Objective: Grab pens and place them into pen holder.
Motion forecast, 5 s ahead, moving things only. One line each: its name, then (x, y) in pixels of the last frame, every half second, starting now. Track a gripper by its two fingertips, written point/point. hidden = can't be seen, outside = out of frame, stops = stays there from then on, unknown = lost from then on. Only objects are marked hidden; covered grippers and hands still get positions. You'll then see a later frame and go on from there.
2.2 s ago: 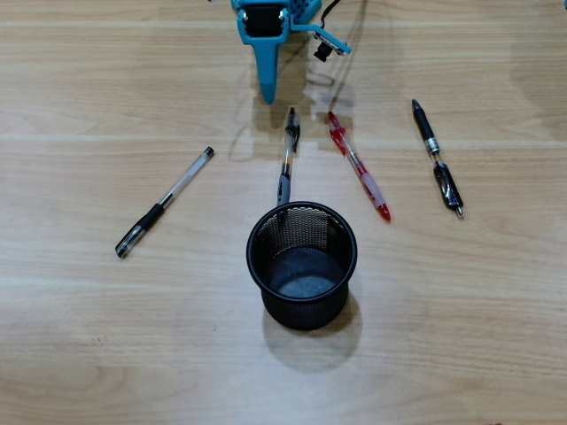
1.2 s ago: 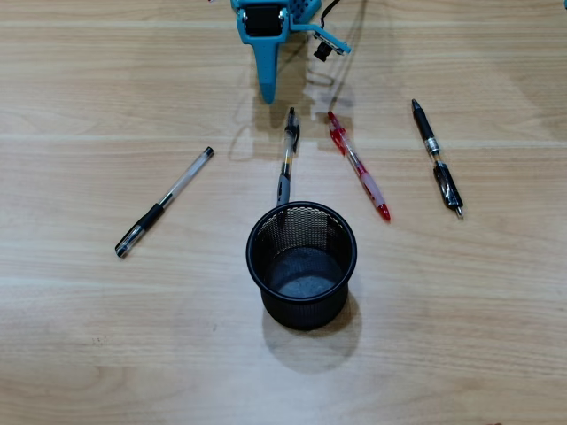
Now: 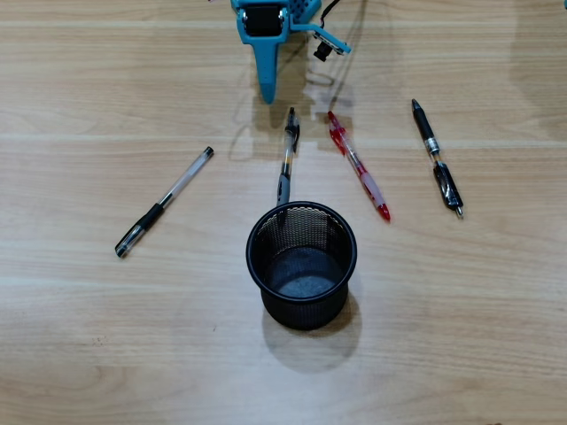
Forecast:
clear pen with black cap: (165, 202) (165, 202) (165, 202) (165, 202) (165, 202) (163, 200) (160, 199) (157, 197) (153, 174) (148, 145) (213, 109)
blue robot gripper: (268, 104)/(269, 100) (268, 94)/(268, 91) (254, 89)/(257, 86) (220, 115)/(227, 114) (189, 153)/(199, 155) (175, 170)/(188, 174) (164, 181)/(180, 186) (154, 192)/(173, 199) (149, 171)/(167, 177) (145, 142)/(162, 147) (203, 114)/(229, 117)

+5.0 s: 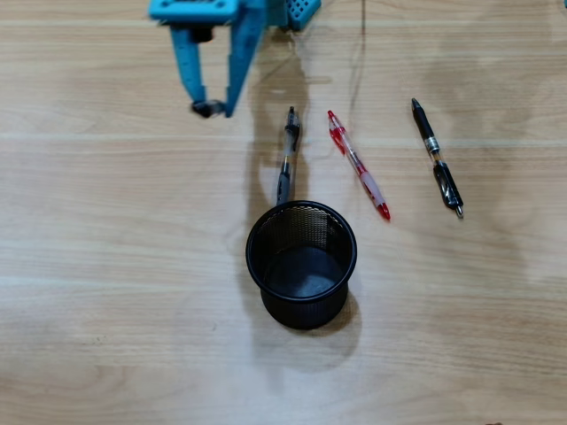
clear pen with black cap: (213, 109) (310, 171) (338, 237) (295, 260) (283, 271) stops
blue robot gripper: (203, 114)/(229, 117) (301, 189)/(323, 186) (326, 251)/(347, 247) (280, 265)/(313, 260) (264, 223)/(303, 218) (267, 125)/(286, 124) (279, 56)/(290, 57) (294, 73)/(309, 71) (285, 86)/(321, 85) (273, 105)/(306, 107) (267, 123)/(298, 126)

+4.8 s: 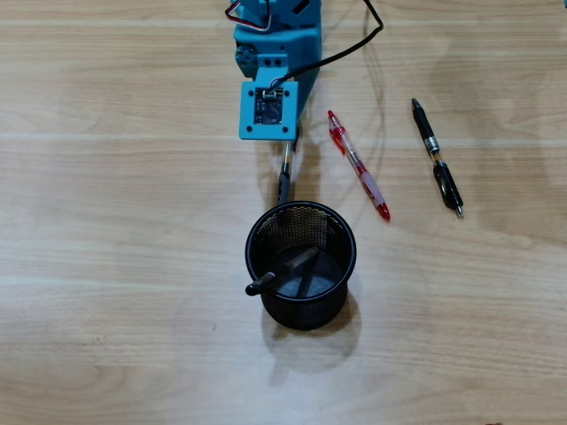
pen with grey grip: (287, 166) (287, 166) (287, 166) (287, 166) hidden hidden hidden hidden hidden (323, 168) (323, 168)
blue robot gripper: (265, 117)/(298, 120) (269, 133)/(299, 135) (276, 158)/(306, 157) (276, 154)/(304, 155) (289, 152)/(302, 153) (291, 149)/(302, 150) (295, 144)/(308, 145) (298, 142)/(311, 143) (299, 151)/(322, 147) (300, 174)/(349, 158) (297, 165)/(341, 152)

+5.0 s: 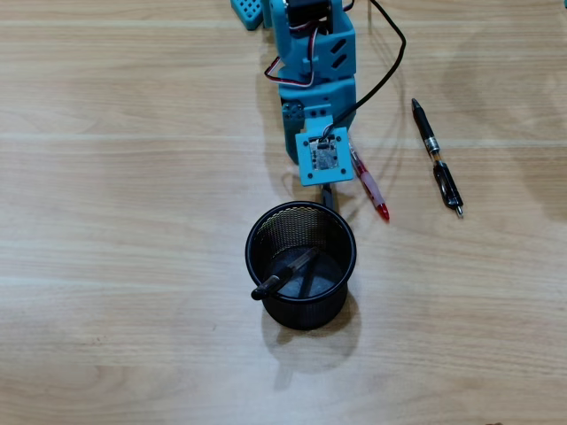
pen with grey grip: (323, 168) (323, 168) (331, 168) (332, 167) (330, 185) (325, 218) (318, 247) (286, 243) stops
blue robot gripper: (297, 165)/(341, 152) (302, 182)/(344, 166) (324, 170)/(342, 165) (326, 165)/(341, 163) (321, 185)/(338, 182) (311, 222)/(332, 217) (300, 251)/(323, 248) (291, 254)/(334, 249) (321, 210)/(352, 205) (351, 166)/(370, 162) (365, 156)/(387, 145)

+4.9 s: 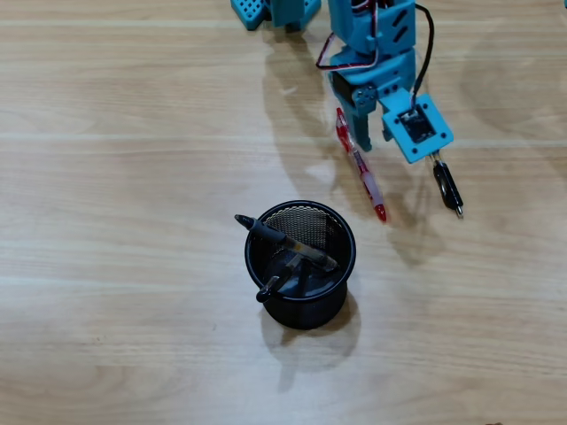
clear pen with black cap: (283, 274) (283, 274) (283, 274) (283, 274) (283, 274) (283, 274) (282, 273) (277, 269) stops
red pen: (361, 165) (361, 165) (361, 165) (371, 162) (366, 176) (358, 195) (345, 218) (312, 255) (291, 277) stops
blue robot gripper: (368, 151)/(388, 141) (356, 177)/(382, 162) (353, 181)/(379, 166) (363, 174)/(380, 166) (358, 188)/(376, 181) (350, 206)/(370, 201) (343, 225)/(367, 220) (344, 243)/(371, 236) (346, 234)/(369, 223) (421, 143)/(430, 139) (459, 120)/(467, 117)

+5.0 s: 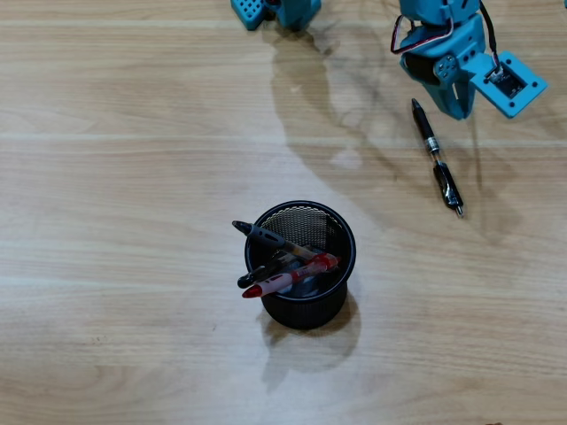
black pen with silver band: (438, 158) (438, 158) (438, 158) (443, 156) (427, 139) (370, 104) (340, 134) (316, 182) (322, 215) (316, 260) (299, 285)
blue robot gripper: (459, 120)/(467, 117) (444, 132)/(459, 124) (431, 149)/(451, 137) (433, 156)/(450, 146) (417, 143)/(430, 134) (360, 111)/(375, 102) (325, 145)/(344, 134) (295, 195)/(320, 182) (306, 228)/(331, 220) (311, 257)/(342, 251) (317, 240)/(343, 238)

